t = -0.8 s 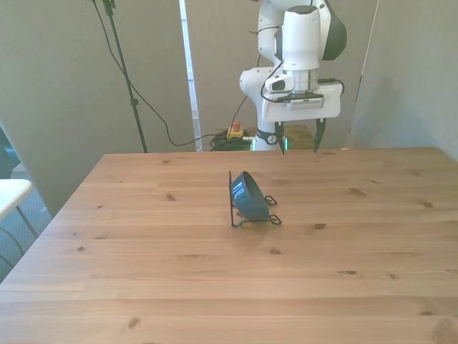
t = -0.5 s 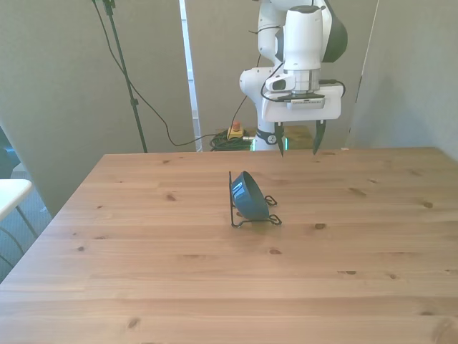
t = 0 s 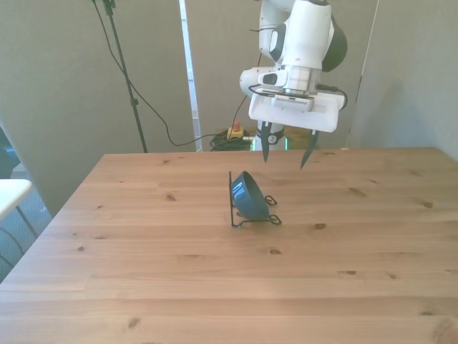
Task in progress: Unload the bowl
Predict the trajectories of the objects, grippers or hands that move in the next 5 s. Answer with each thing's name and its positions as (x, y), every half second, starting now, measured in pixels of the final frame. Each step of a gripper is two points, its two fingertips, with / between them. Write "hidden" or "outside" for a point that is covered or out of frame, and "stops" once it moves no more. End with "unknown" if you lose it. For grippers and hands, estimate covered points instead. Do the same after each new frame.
blue bowl: (250, 196) (250, 196) (250, 196) (250, 196) (250, 196) (253, 194) (257, 192) (260, 190) (286, 201) (313, 215) (340, 235)
gripper: (268, 159)/(300, 166) (251, 157)/(281, 170) (237, 163)/(265, 178) (226, 166)/(253, 183) (223, 167)/(249, 183) (226, 171)/(242, 181) (232, 180)/(237, 184) (242, 179)/(242, 179) (260, 166)/(260, 166) (289, 211)/(289, 211) (315, 227)/(315, 227)

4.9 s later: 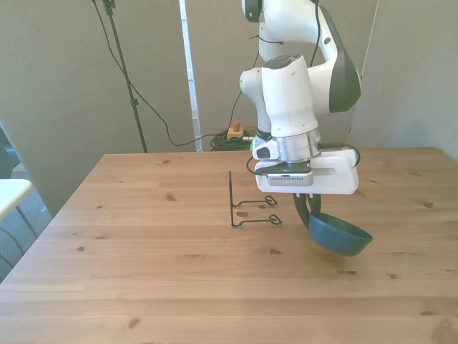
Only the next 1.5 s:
blue bowl: (339, 234) (343, 238) (343, 241) (338, 244)

